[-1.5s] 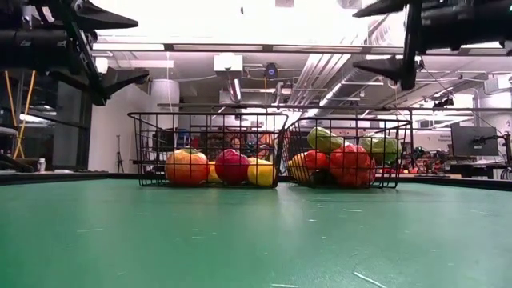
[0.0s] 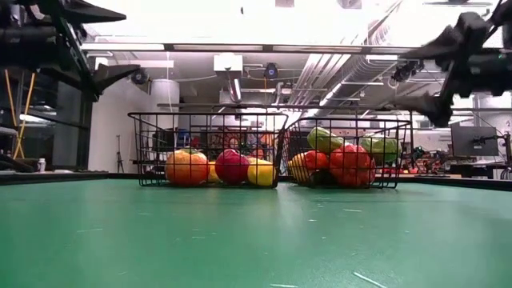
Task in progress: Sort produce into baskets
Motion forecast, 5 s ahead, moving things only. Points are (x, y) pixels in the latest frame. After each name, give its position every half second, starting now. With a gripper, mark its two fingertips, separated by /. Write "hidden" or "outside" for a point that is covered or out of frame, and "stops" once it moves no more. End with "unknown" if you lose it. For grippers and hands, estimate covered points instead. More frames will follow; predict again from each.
robot's left gripper: (142, 67)/(129, 20) (137, 62)/(125, 16) (137, 63)/(125, 17) (138, 80)/(127, 51) (136, 75)/(111, 48) stops
robot's right gripper: (395, 61)/(388, 103) (400, 42)/(389, 86) (399, 52)/(390, 95) stops

